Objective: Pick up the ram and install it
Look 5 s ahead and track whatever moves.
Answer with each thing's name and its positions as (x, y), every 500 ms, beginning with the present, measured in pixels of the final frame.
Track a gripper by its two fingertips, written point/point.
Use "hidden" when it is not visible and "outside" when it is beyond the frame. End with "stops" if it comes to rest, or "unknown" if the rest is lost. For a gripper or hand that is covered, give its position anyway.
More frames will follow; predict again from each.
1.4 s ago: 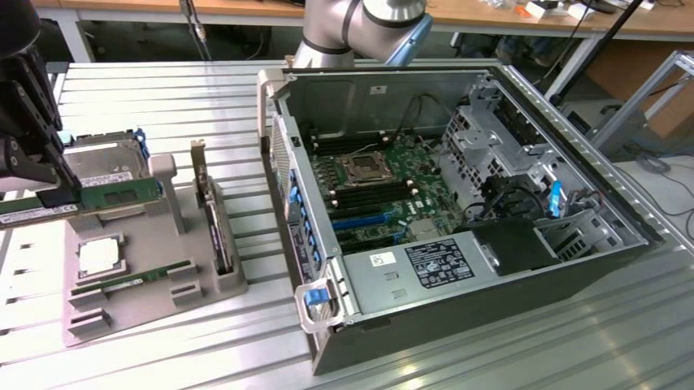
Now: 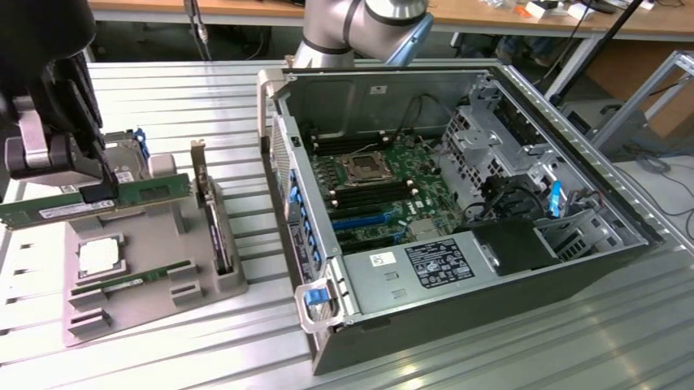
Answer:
green RAM stick: (97, 202) (106, 201) (115, 200) (125, 199) (134, 198) (142, 197) (149, 196) (156, 195) (163, 195) (171, 194) (182, 194)
gripper: (100, 192)/(100, 194) (118, 190)/(118, 191) (130, 189)/(130, 190) (138, 188)/(138, 189) (145, 187)/(145, 189) (153, 186)/(153, 188) (160, 186)/(160, 187) (167, 185)/(168, 187) (172, 185)/(172, 186) (181, 184)/(181, 186) (190, 183)/(190, 185)

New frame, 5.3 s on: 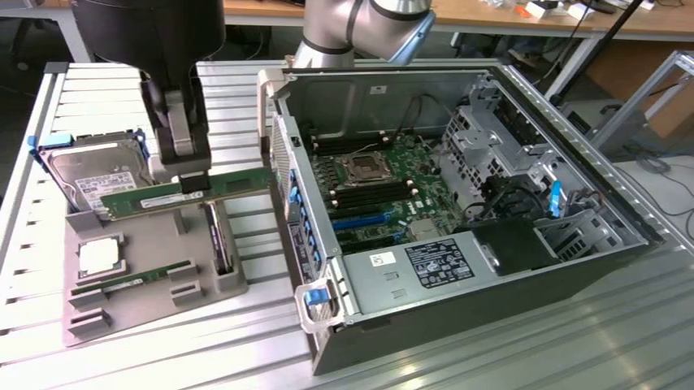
green RAM stick: (189, 194) (198, 193) (208, 192) (220, 190) (228, 189) (235, 188) (252, 187) (260, 186) (269, 185) (279, 184) (286, 183)
gripper: (194, 183)/(195, 185) (204, 182)/(205, 184) (215, 181)/(215, 183) (226, 180)/(227, 182) (236, 179)/(237, 181) (246, 179)/(246, 180) (258, 177)/(259, 179) (266, 177)/(267, 178) (274, 176)/(275, 177) (286, 175)/(286, 176) (292, 174)/(293, 175)

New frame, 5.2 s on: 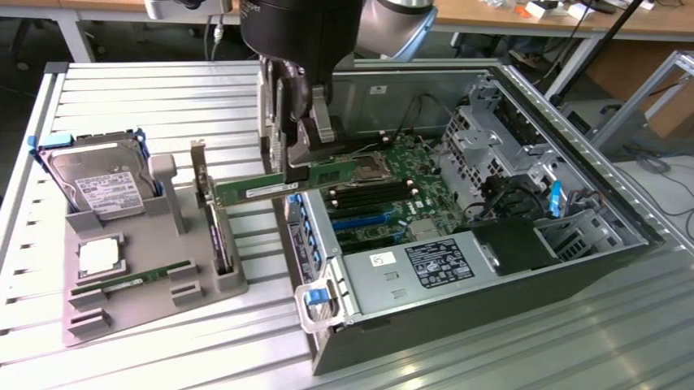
green RAM stick: (288, 183) (298, 182) (306, 181) (314, 180) (325, 179) (336, 178) (347, 177) (358, 177) (370, 175) (380, 174) (387, 173)
gripper: (294, 174)/(295, 175) (301, 173)/(302, 175) (311, 172)/(312, 174) (320, 171)/(320, 173) (328, 171)/(328, 172) (338, 170)/(339, 171) (350, 168)/(350, 170) (363, 167)/(364, 168) (376, 165)/(377, 167) (386, 164)/(387, 165) (394, 163)/(394, 164)

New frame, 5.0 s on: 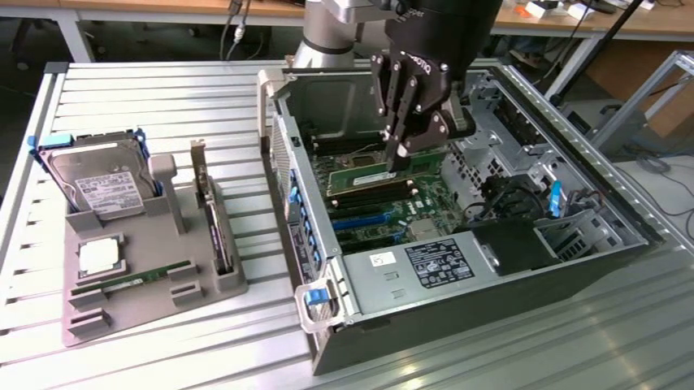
green RAM stick: (387, 173) (396, 172) (405, 171) (414, 170) (424, 169) (431, 168) (438, 167) (448, 166) (457, 164) (467, 163) (476, 163)
gripper: (394, 163)/(394, 164) (400, 163)/(401, 164) (409, 162)/(410, 163) (417, 161)/(418, 162) (429, 159)/(430, 160) (436, 158)/(437, 159) (442, 158)/(443, 159) (453, 156)/(454, 157) (463, 155)/(464, 156) (473, 154)/(474, 155) (482, 153)/(483, 154)

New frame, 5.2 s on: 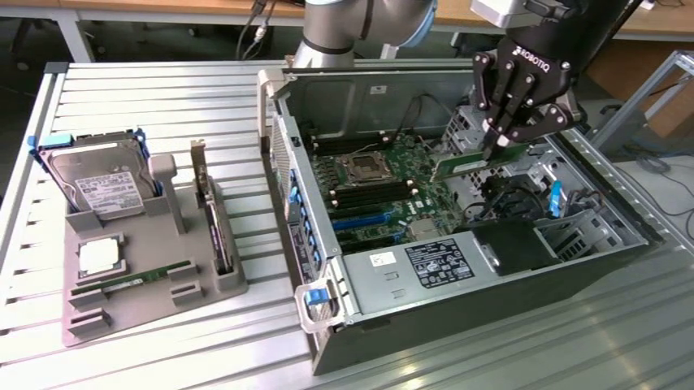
green RAM stick: (479, 163) (490, 160) (498, 158) (501, 153) (499, 144) (494, 134) (490, 126) (486, 121) (482, 116) stops
gripper: (486, 152)/(487, 153) (496, 151)/(497, 152) (507, 150)/(508, 151) (511, 144)/(512, 145) (507, 134)/(508, 135) (501, 124)/(502, 125) (497, 116)/(497, 117) (489, 106)/(489, 107) stops

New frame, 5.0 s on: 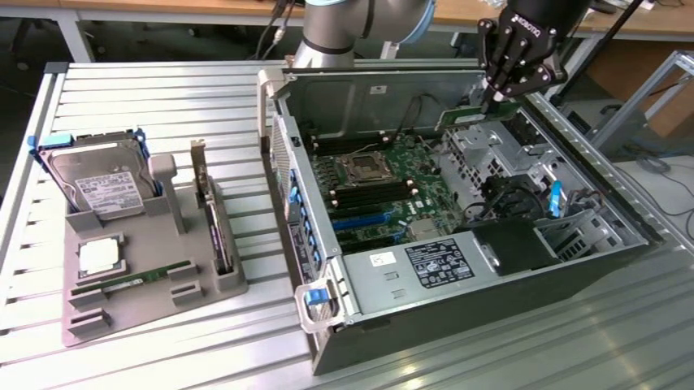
green RAM stick: (478, 115) (475, 119) (473, 123) (471, 126) (469, 129) (467, 133) (466, 135) (466, 137) (465, 138) stops
gripper: (485, 106)/(486, 107) (482, 111)/(482, 112) (480, 114)/(480, 115) (477, 118)/(478, 119) (476, 121)/(476, 122) (474, 124)/(474, 125) (473, 126)/(473, 127) (471, 129)/(472, 130) (470, 131)/(471, 132) stops

